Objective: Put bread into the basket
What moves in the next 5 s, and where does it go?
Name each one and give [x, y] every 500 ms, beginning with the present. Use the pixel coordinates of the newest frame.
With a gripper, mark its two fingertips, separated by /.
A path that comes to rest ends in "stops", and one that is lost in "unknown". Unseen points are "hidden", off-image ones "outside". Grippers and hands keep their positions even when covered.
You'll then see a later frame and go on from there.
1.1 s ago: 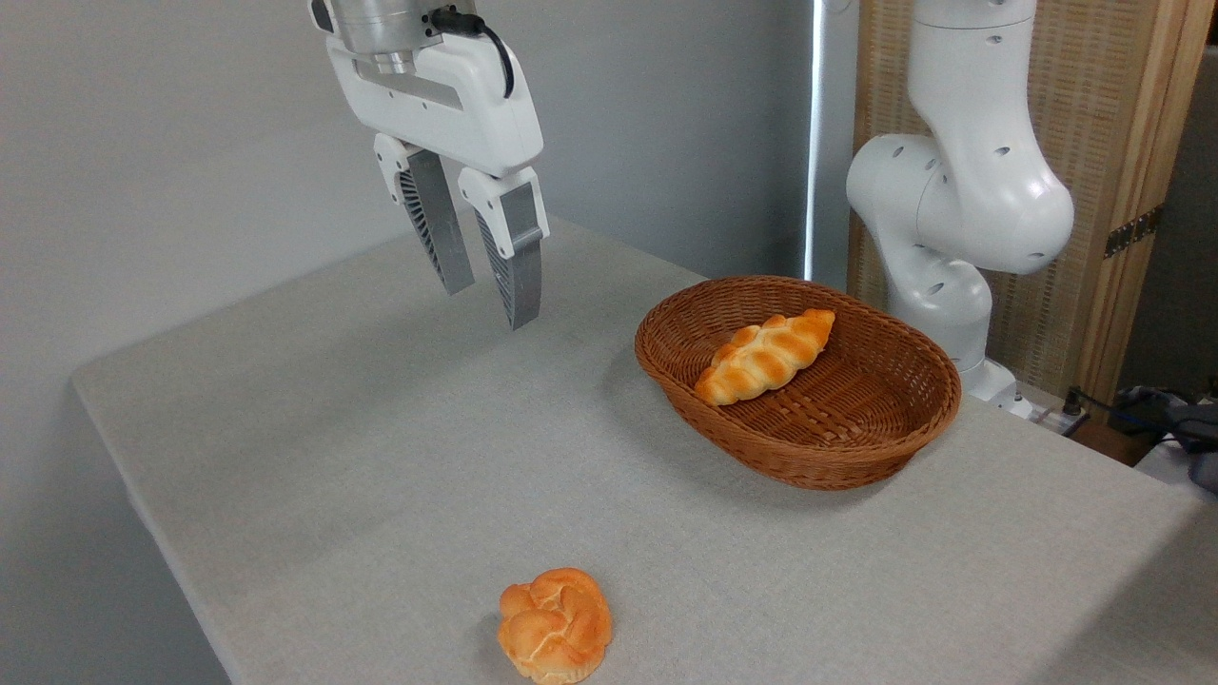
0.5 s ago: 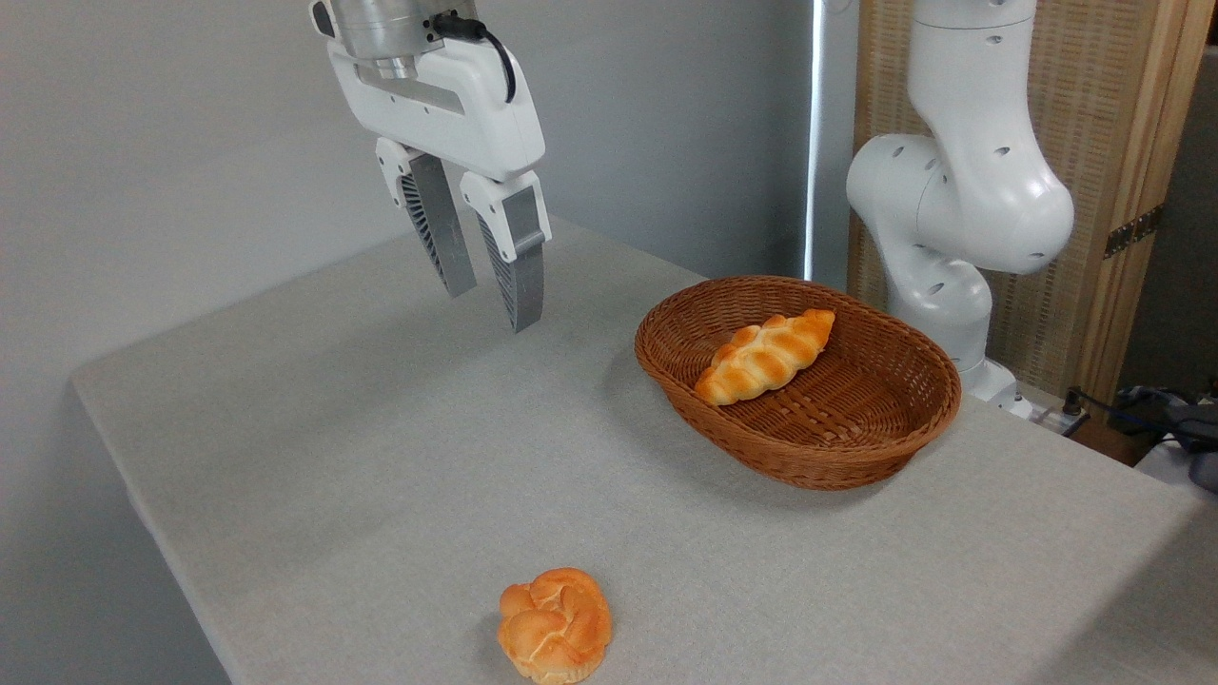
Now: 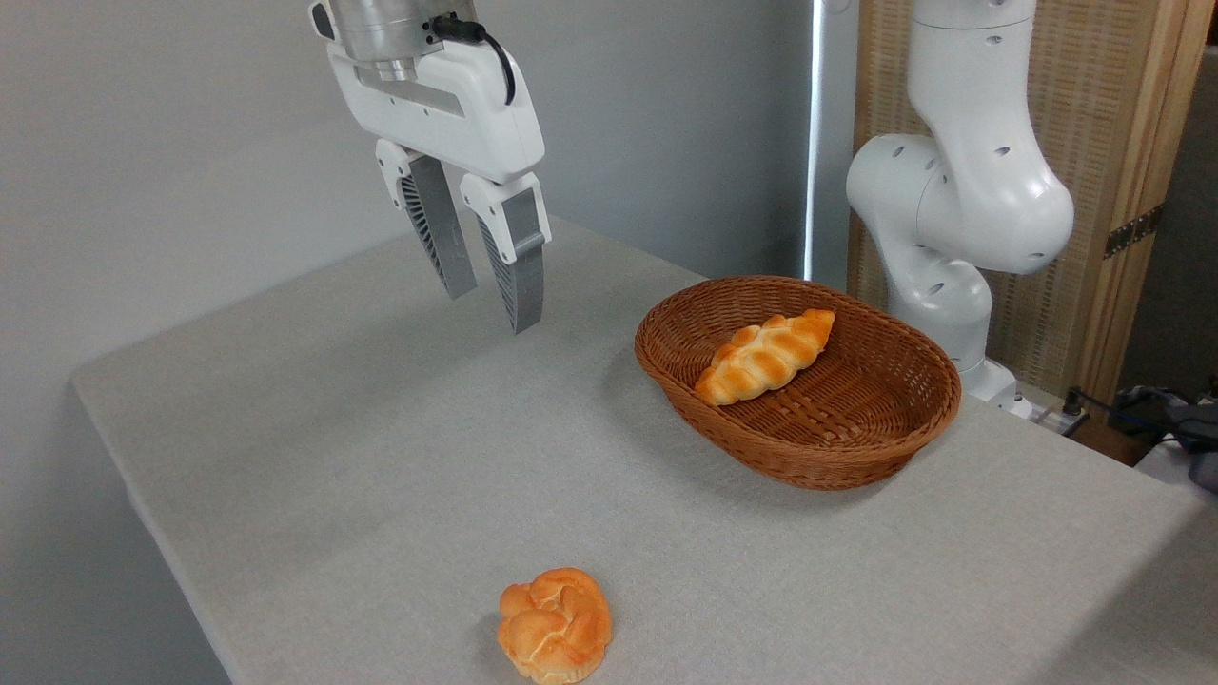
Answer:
round knotted bread roll: [554, 626] [554, 626] [554, 626] [554, 626] [554, 626] [554, 626] [554, 626] [554, 627] [550, 623] [542, 610] [558, 476]
white gripper with grey fingers: [462, 293]/[527, 327] [462, 293]/[527, 327] [465, 298]/[531, 333] [481, 340]/[550, 380] [513, 436]/[586, 484] [531, 538]/[599, 595] [522, 597]/[582, 660] [527, 611]/[583, 671] [526, 608]/[578, 660] [517, 593]/[567, 641] [536, 460]/[581, 500]

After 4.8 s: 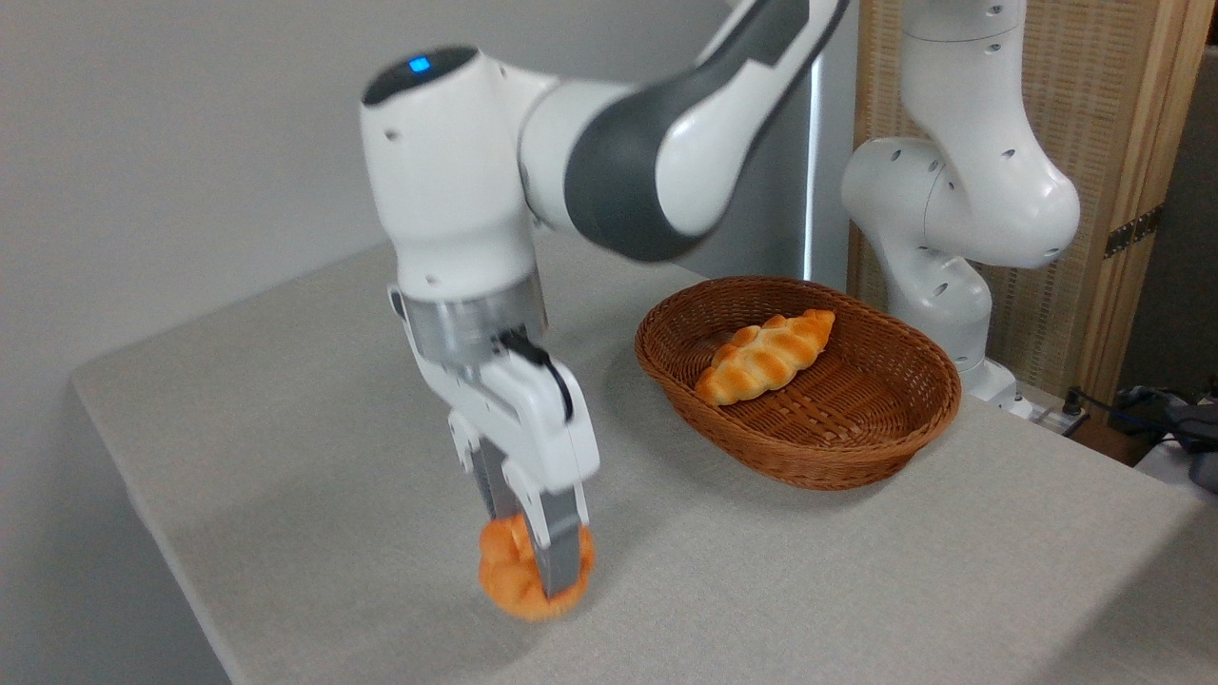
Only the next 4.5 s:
round knotted bread roll: [537, 563] [591, 344] [773, 327] [823, 348] [826, 363] [828, 376] stops
white gripper with grey fingers: [512, 544]/[561, 590] [572, 333]/[611, 365] [756, 317]/[796, 347] [810, 345]/[841, 374] [757, 325]/[793, 362] [687, 294]/[733, 340] [590, 279]/[643, 331] [451, 287]/[508, 341] [413, 299]/[476, 344] [436, 306]/[500, 348]

